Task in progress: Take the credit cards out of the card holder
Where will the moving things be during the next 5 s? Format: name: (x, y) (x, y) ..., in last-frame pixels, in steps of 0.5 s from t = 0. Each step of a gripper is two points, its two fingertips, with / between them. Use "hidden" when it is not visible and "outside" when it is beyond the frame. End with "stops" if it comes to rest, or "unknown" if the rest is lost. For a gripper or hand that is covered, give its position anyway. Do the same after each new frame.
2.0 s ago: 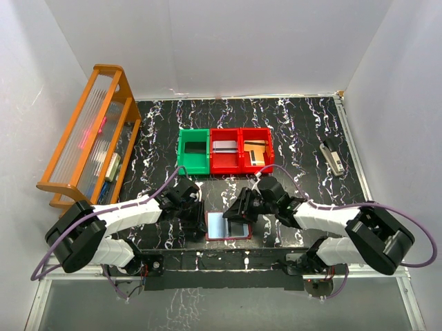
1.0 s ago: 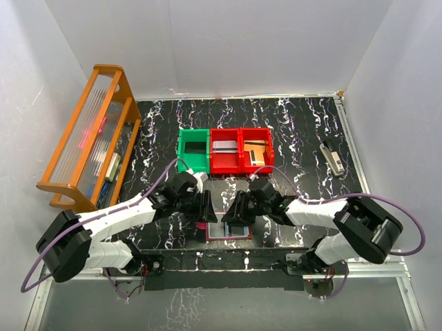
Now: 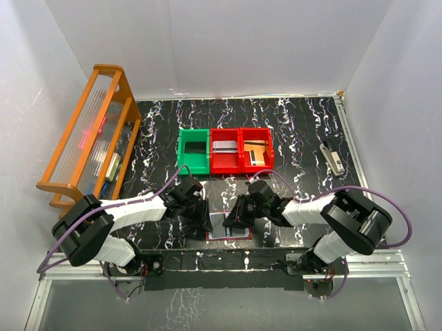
black credit card: (231, 226) (222, 225) (222, 226) (223, 226) (223, 227) stops
robot's left gripper: (211, 230)/(212, 230) (211, 230)/(212, 230) (211, 230)/(212, 230) (216, 221)/(221, 221) (217, 229)/(218, 229) (216, 229)/(217, 229) (216, 229)/(217, 229) (215, 224)/(219, 224) (222, 224)/(227, 224) (220, 229)/(221, 229) (218, 229)/(220, 229)
robot's right gripper: (224, 224)/(225, 225) (225, 223)/(225, 223) (229, 223)/(229, 223) (229, 226)/(229, 226) (228, 225)/(229, 226) (230, 226)/(230, 226) (232, 225)/(232, 225) (236, 225)/(236, 225) (233, 225)/(233, 225) (231, 225)/(231, 226) (229, 225)/(229, 225)

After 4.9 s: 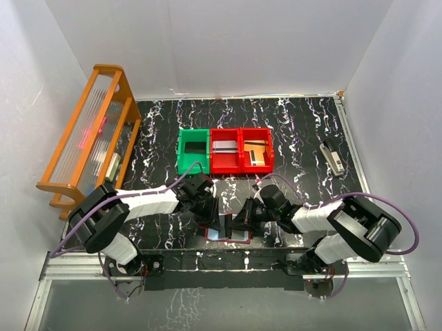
black credit card: (226, 226) (229, 222) (228, 211) (220, 195) (201, 158) hidden hidden hidden hidden hidden hidden
robot's left gripper: (219, 229)/(220, 229) (212, 228)/(213, 228) (197, 215)/(214, 217) (160, 189)/(182, 186) (145, 181)/(168, 178) (135, 177)/(160, 173) (132, 177)/(156, 172) stops
robot's right gripper: (229, 226)/(229, 226) (234, 221)/(234, 221) (231, 211)/(231, 211) (225, 199)/(225, 199) (209, 160)/(209, 160) (194, 145)/(194, 145) (197, 142)/(197, 142) (197, 143)/(197, 143) (197, 144)/(197, 144) (199, 149)/(200, 144) (195, 152)/(199, 142)

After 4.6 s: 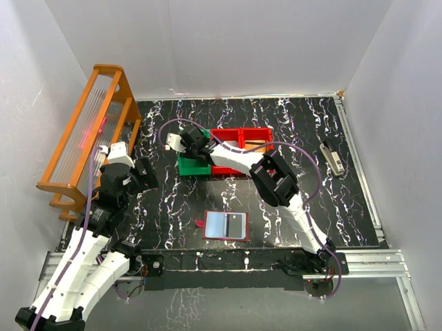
robot's left gripper: (130, 177)/(154, 171) (131, 177)/(156, 172) (132, 177)/(157, 173) (149, 179)/(172, 178) (186, 189)/(203, 186) (209, 208)/(226, 207) (215, 213)/(230, 211) (220, 219)/(232, 218) (222, 226)/(228, 225) (221, 225)/(224, 225) (221, 221)/(228, 220)
robot's right gripper: (199, 150)/(200, 143) (193, 150)/(197, 139) (213, 136)/(235, 127) (234, 186)/(252, 188) (239, 203)/(251, 211) (238, 211)/(246, 217) (238, 220)/(243, 223) (237, 220)/(242, 223) (238, 221)/(242, 223) (234, 213)/(237, 214) (237, 222)/(241, 224)

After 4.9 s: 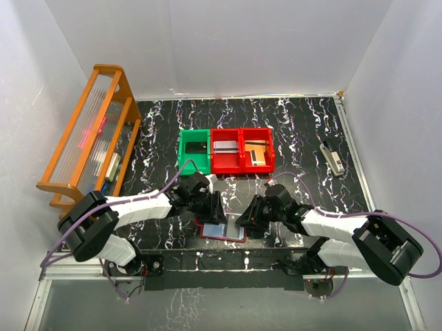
black credit card: (233, 226) (233, 226) (231, 226) (231, 225) (230, 225) (229, 225) (229, 225) (229, 224) (229, 223) (226, 221) (220, 213)
robot's left gripper: (220, 223)/(226, 222) (223, 221)/(229, 220) (224, 225)/(227, 224) (226, 223)/(226, 223) (226, 222)/(226, 222) (222, 223)/(225, 222) (226, 223)/(230, 223) (227, 223)/(227, 223) (228, 222)/(229, 222) (227, 223)/(227, 223) (216, 214)/(216, 214)

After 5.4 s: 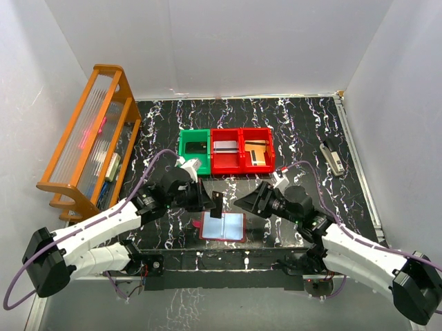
black credit card: (217, 205) (223, 205) (229, 206) (230, 208) (232, 209) (231, 201) (228, 196) (220, 184) (209, 162) hidden hidden
robot's left gripper: (215, 205)/(215, 205) (221, 206)/(221, 206) (227, 206)/(227, 206) (227, 209)/(227, 209) (229, 210)/(229, 210) (213, 206)/(226, 205) (173, 197)/(195, 193) (153, 183)/(175, 179) (145, 180)/(168, 177) (136, 177)/(160, 172) (134, 176)/(157, 171)
robot's right gripper: (235, 203)/(242, 206) (234, 203)/(236, 205) (231, 206)/(231, 206) (233, 208)/(233, 208) (233, 210)/(233, 210) (234, 206)/(234, 206) (230, 197)/(230, 197) (221, 186)/(221, 186) (209, 163)/(209, 163) (195, 143)/(195, 143) (194, 145)/(194, 145)

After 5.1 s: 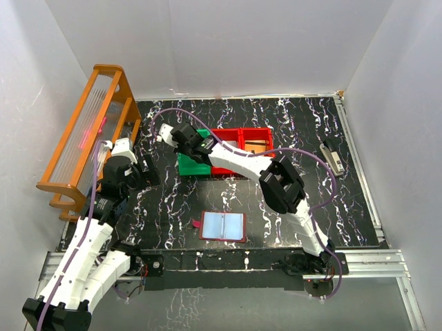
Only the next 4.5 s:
robot's left gripper: (134, 176)/(157, 171) (133, 176)/(157, 170) (133, 176)/(157, 171) (135, 176)/(159, 171) (137, 177)/(160, 172) (145, 177)/(168, 175) (175, 191)/(191, 189) (198, 212)/(213, 212) (202, 223)/(216, 223) (206, 230)/(211, 230)
robot's right gripper: (194, 144)/(194, 144) (195, 143)/(195, 143) (194, 142)/(194, 142) (196, 146)/(197, 142) (195, 153)/(197, 143) (191, 137)/(204, 125) (233, 206)/(245, 208) (233, 213)/(241, 217) (235, 221)/(242, 224) (234, 224)/(236, 225)

